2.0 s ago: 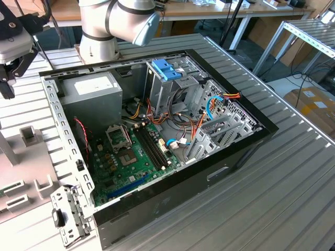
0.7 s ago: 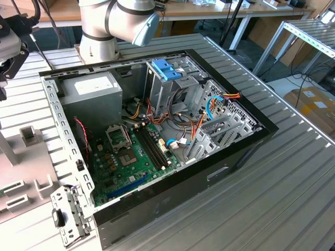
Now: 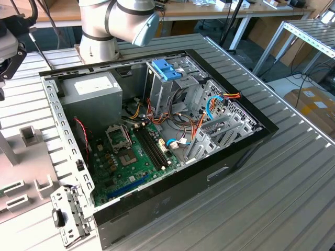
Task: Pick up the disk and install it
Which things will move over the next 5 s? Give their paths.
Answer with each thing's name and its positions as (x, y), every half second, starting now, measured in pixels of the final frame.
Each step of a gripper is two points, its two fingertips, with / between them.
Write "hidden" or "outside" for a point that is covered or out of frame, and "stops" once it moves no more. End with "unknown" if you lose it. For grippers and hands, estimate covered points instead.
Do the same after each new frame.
gripper: (7, 105)/(7, 105) (6, 106)/(5, 106) (4, 106)/(4, 106) (2, 107)/(1, 107) outside outside outside outside outside outside outside

